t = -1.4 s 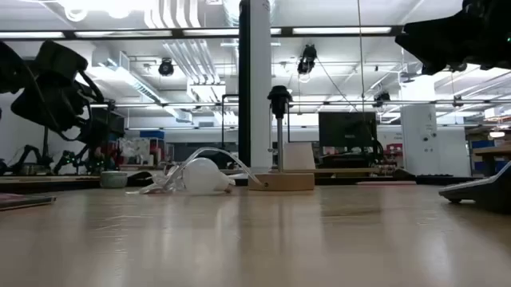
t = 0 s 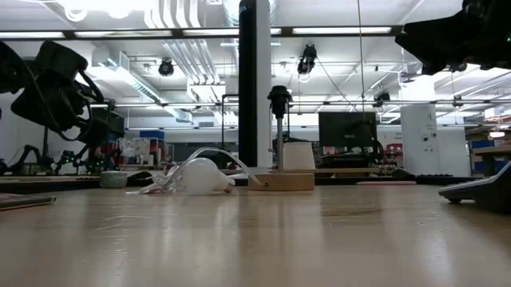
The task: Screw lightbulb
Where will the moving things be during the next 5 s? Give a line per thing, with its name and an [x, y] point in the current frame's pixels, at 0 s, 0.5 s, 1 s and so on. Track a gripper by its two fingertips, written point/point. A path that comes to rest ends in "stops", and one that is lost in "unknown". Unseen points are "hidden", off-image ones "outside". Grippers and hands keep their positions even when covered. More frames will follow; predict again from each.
robot's left gripper: [65, 128]/[88, 139] [65, 128]/[88, 139] [65, 116]/[87, 130] [113, 94]/[128, 93] [141, 8]/outside [226, 4]/outside [238, 25]/[244, 14] [258, 40]/[263, 34] [264, 44]/[273, 35] [266, 39]/[275, 28] [229, 92]/[244, 89]
robot's right gripper: [403, 29]/[396, 38] [403, 29]/[396, 38] [404, 28]/[395, 39] [403, 30]/[394, 41] [392, 21]/[387, 36] [359, 18]/[357, 32] [360, 28]/[357, 42] [356, 31]/[354, 43] [350, 55]/[351, 64] [349, 62]/[349, 70] [348, 72]/[350, 79]

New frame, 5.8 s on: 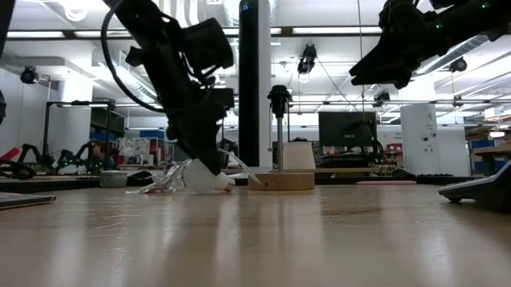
white light bulb: [206, 177] [210, 170] [214, 164] [221, 153] [240, 125] [259, 97] [274, 74] [281, 63] [282, 60] stops
robot's left gripper: [209, 174]/[216, 177] [204, 184]/[211, 189] [217, 181]/[217, 186] [232, 144]/[231, 145] [267, 106]/[263, 112] [271, 89]/[258, 103] [280, 73]/[266, 89] [296, 56]/[280, 75] [293, 55]/[279, 74] [292, 44]/[283, 62] [282, 12]/[276, 20]
robot's right gripper: [350, 74]/[352, 82] [350, 74]/[352, 83] [353, 80]/[355, 88] [353, 80]/[355, 88] [344, 70]/[344, 78] [325, 80]/[326, 85] [306, 64]/[304, 74] [299, 65]/[298, 76] [299, 70]/[298, 74] [296, 69]/[295, 74] [291, 77]/[291, 81]

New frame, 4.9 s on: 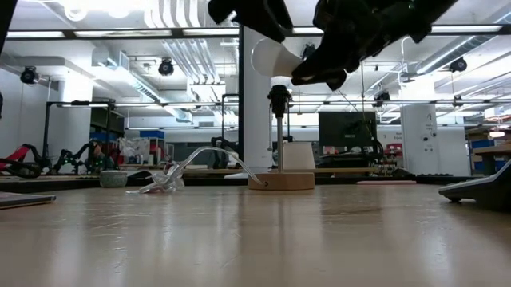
white light bulb: [278, 61] [280, 48] [279, 45] [279, 42] [278, 30] [268, 34] [259, 52] [262, 58] [269, 54] stops
robot's left gripper: [287, 23]/[280, 35] [256, 28]/[256, 22] [270, 39]/[273, 28] [279, 41]/[284, 29] [282, 31]/[285, 23] [260, 23]/[261, 21] [268, 59]/[265, 59] [270, 49]/[267, 49] [273, 51]/[270, 51] stops
robot's right gripper: [294, 77]/[293, 81] [290, 69]/[291, 70] [290, 66]/[291, 68] [290, 65]/[290, 67] [289, 63]/[290, 65] [302, 84]/[306, 84] [316, 86]/[319, 88] [323, 115]/[325, 115] [292, 133]/[298, 136] [274, 133]/[280, 136] [274, 135]/[274, 135]

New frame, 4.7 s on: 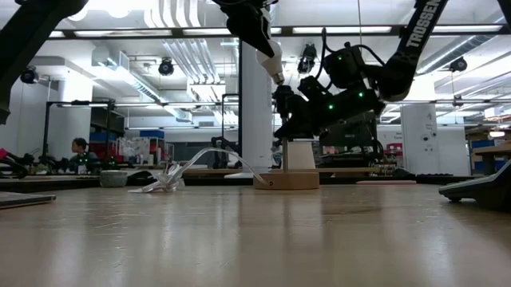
white light bulb: [270, 58] [269, 54] [266, 49] [266, 48] [268, 48] [272, 47] [274, 46] [275, 43] [276, 41] [280, 45] [284, 46]
table lamp with wooden base: [285, 144] [279, 142] [273, 139] [274, 139] [275, 138] [277, 138] [278, 138] [279, 138] stops
robot's left gripper: [275, 54]/[271, 54] [274, 53]/[270, 50] [272, 50]/[267, 44] [273, 49]/[268, 44] [275, 49]/[271, 43] [279, 47]/[276, 41] [280, 46]/[278, 39] [279, 41]/[276, 33] [277, 25]/[275, 16] [280, 35]/[279, 27] [282, 39]/[281, 32]
robot's right gripper: [277, 135]/[278, 136] [270, 135]/[270, 136] [262, 130]/[265, 132] [281, 120]/[286, 124] [302, 58]/[305, 63] [281, 50]/[286, 57] [269, 56]/[273, 61] [269, 54]/[273, 58] [270, 52]/[274, 57] [274, 55]/[277, 60] [275, 56]/[281, 65]

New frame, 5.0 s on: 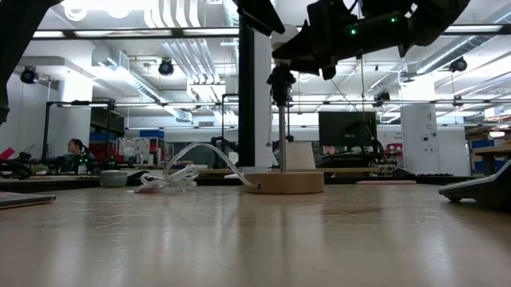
white light bulb: [284, 46] [289, 40] [286, 36] [287, 34] [284, 37] [281, 16] [279, 13] [279, 24] [281, 36] [282, 41] [281, 44]
robot's left gripper: [282, 39]/[281, 32] [278, 42]/[278, 35] [273, 43]/[273, 36] [274, 45]/[274, 37] [283, 53]/[283, 48] [282, 28]/[284, 24] [283, 18]/[286, 11] [278, 36]/[283, 30] [287, 52]/[292, 45] [285, 58]/[290, 52] [284, 62]/[289, 55]
robot's right gripper: [275, 56]/[281, 65] [282, 49]/[288, 56] [282, 54]/[285, 58] [282, 54]/[284, 56] [282, 47]/[285, 51] [297, 33]/[299, 40] [298, 29]/[300, 37] [298, 31]/[301, 38] [299, 34]/[302, 41] [300, 39]/[304, 45] [296, 29]/[300, 35]

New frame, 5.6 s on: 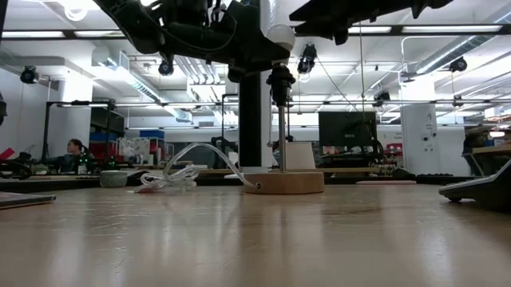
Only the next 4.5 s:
robot's left gripper: [284, 63]/[289, 55] [283, 64]/[289, 56] [283, 64]/[289, 56] [283, 64]/[289, 56] [283, 64]/[289, 56] [282, 64]/[288, 55] [277, 70]/[284, 59] [259, 43]/[264, 30] [267, 46]/[272, 36] [268, 43]/[269, 41]
robot's right gripper: [292, 17]/[296, 28] [277, 29]/[283, 40] [282, 18]/[288, 29] [283, 20]/[284, 22] [281, 31]/[281, 31] [281, 34]/[281, 34] stops

